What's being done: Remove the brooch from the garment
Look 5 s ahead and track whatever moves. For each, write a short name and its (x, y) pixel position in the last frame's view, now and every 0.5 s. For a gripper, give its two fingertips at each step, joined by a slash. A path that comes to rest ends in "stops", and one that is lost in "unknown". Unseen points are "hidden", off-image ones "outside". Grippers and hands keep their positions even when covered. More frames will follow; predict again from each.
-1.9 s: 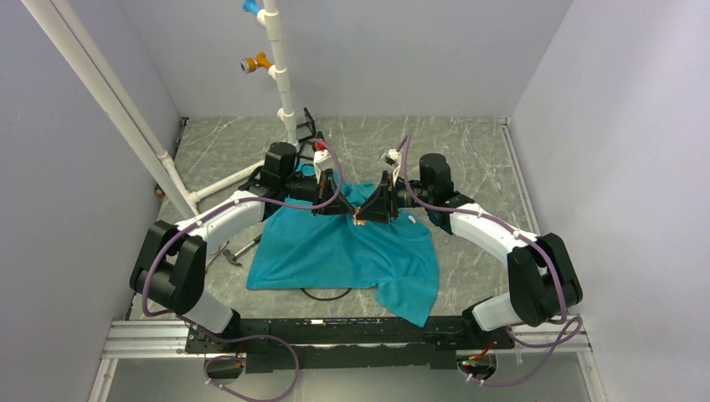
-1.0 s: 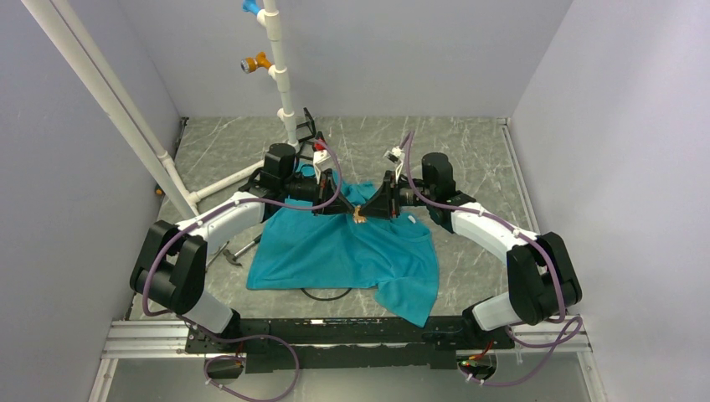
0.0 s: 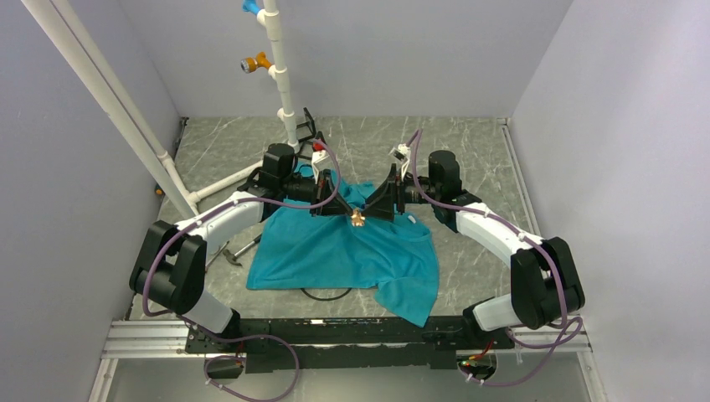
gold-orange leaf brooch: (357, 218) (341, 196) hidden hidden hidden (319, 150) (323, 150) (325, 150) hidden hidden hidden
robot's left gripper: (352, 212)/(352, 212) (338, 196)/(338, 196) (297, 161)/(297, 161) (297, 151)/(297, 151) (303, 149)/(303, 149) (314, 148)/(314, 148) (323, 150)/(323, 150) (317, 153)/(317, 153) (311, 148)/(311, 148) (311, 157)/(311, 157) (314, 150)/(314, 150)
robot's right gripper: (362, 212)/(366, 201) (374, 195)/(382, 185) (364, 168)/(380, 163) (373, 172)/(390, 167) (388, 165)/(405, 160) stops

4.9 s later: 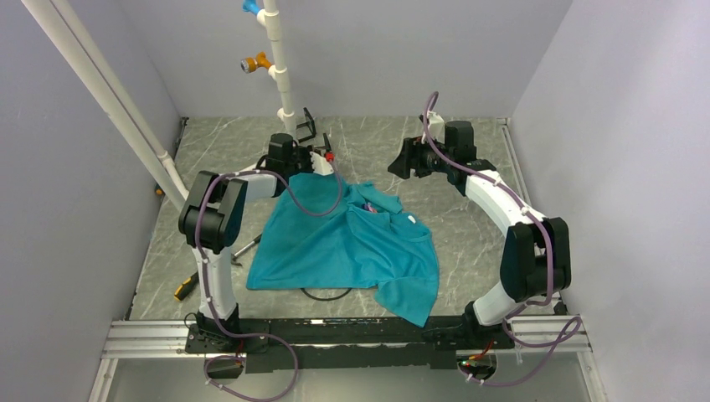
robot's left gripper: (313, 150)/(313, 150) (314, 150)/(314, 150) (315, 144)/(315, 144) (317, 149)/(317, 149) (317, 149)/(317, 162) (318, 149)/(318, 173) (312, 157)/(314, 178) (296, 169)/(306, 186) (279, 196)/(291, 211) stops
robot's right gripper: (389, 168)/(405, 164) (389, 170)/(406, 166) (390, 171)/(406, 168) (390, 173)/(406, 169) (390, 173)/(406, 169) (390, 173)/(406, 169) (389, 173)/(405, 169) (350, 155)/(362, 148) (322, 150)/(333, 143) (322, 152)/(332, 146) (326, 156)/(333, 151)

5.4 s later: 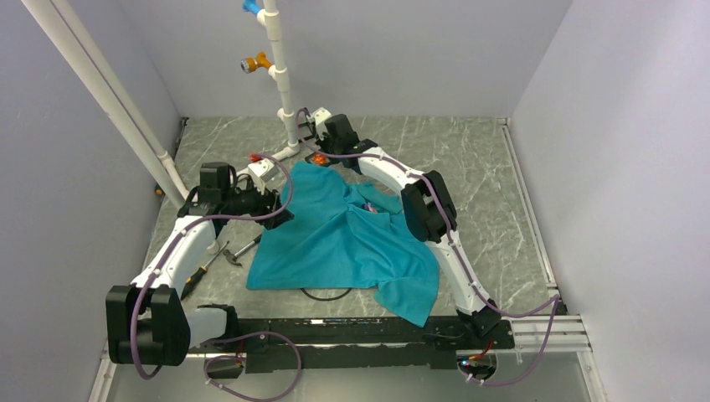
gold-orange leaf brooch: (319, 159) (332, 146) (352, 132) (366, 130) (372, 131) (372, 131) hidden (372, 131) hidden (372, 131) (372, 131)
black hinged display box: (319, 154) (333, 143) (354, 130) (366, 127) (372, 128) (372, 128) hidden (372, 128) hidden (372, 128) (372, 128)
robot's left gripper: (280, 202)/(293, 215) (280, 201)/(293, 214) (282, 204)/(294, 216) (283, 204)/(295, 215) (282, 202)/(295, 213) (280, 198)/(294, 209) (279, 198)/(292, 208) (277, 198)/(291, 208) (279, 167)/(297, 178) (314, 118)/(332, 123) (306, 120)/(322, 121)
robot's right gripper: (330, 153)/(332, 152) (339, 142)/(342, 141) (369, 126)/(372, 124) (377, 125)/(379, 124) (377, 128)/(386, 124) (367, 124)/(385, 117) (328, 104)/(348, 95) (315, 124)/(332, 116) (323, 133)/(343, 123) (410, 115)/(437, 108) (434, 142)/(458, 142)

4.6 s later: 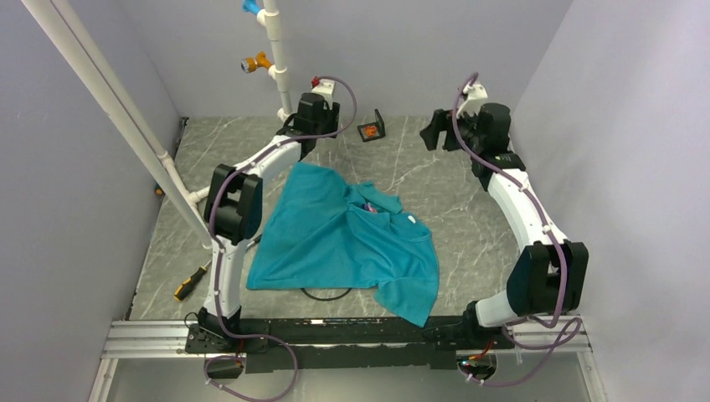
robot's left gripper: (316, 121)/(333, 124) (304, 119)/(320, 118) (307, 122)/(321, 119) (306, 121)/(316, 118) (309, 121)/(313, 119) (312, 120)/(313, 119) (323, 124)/(324, 123) (339, 129)/(340, 129) (348, 128)/(349, 127) (342, 131)/(357, 128) (326, 122)/(353, 132)
robot's right gripper: (421, 132)/(447, 128) (436, 142)/(460, 143) (440, 141)/(464, 143) (441, 141)/(465, 143) (443, 140)/(467, 143) (443, 140)/(467, 143) (443, 141)/(467, 145) (442, 144)/(466, 147) (441, 145)/(466, 148) (439, 148)/(463, 149) (427, 163)/(444, 163)

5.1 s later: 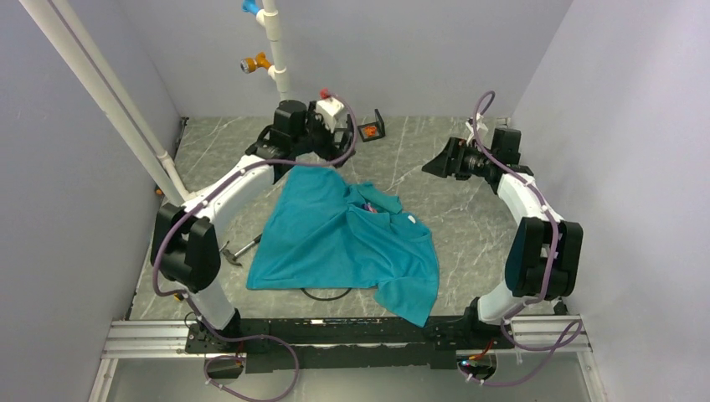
multicoloured flower brooch: (369, 208) (369, 208) hidden (368, 229) (365, 230) hidden hidden hidden hidden hidden hidden
robot's left gripper: (334, 133)/(355, 152) (367, 188)/(367, 203) (353, 237)/(353, 238) (355, 237)/(355, 239) (358, 204)/(359, 217) (362, 210)/(359, 226) (362, 221)/(355, 238) (371, 221)/(367, 235) (379, 214)/(377, 225) (380, 221)/(377, 234) (376, 227)/(374, 235)
robot's right gripper: (424, 168)/(438, 169) (412, 182)/(422, 186) (399, 190)/(407, 193) (381, 218)/(385, 218) (382, 240)/(386, 240) stops

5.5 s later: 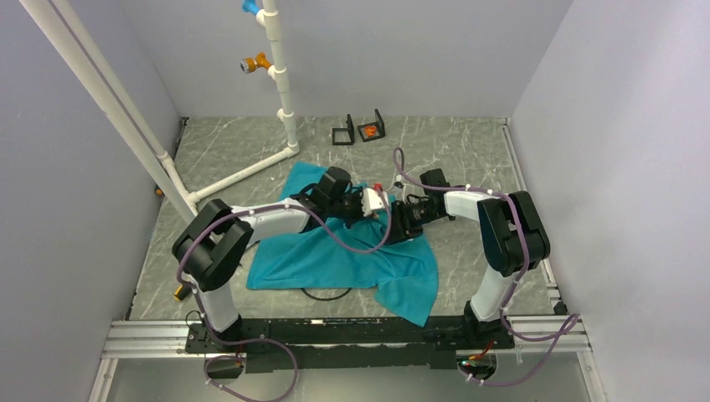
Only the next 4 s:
robot's left gripper: (373, 215)/(373, 215) (371, 209)/(371, 209) (364, 201)/(367, 207) (374, 193)/(378, 207) (376, 214)/(376, 214) (377, 207)/(377, 207) (368, 211)/(368, 211) (362, 205)/(362, 205) (364, 204)/(364, 204)
robot's right gripper: (384, 242)/(390, 241) (387, 242)/(388, 242) (387, 247)/(387, 247) (387, 248)/(387, 248) (388, 247)/(389, 247) (384, 229)/(395, 221) (383, 226)/(393, 217) (375, 234)/(379, 230) (372, 228)/(372, 227)

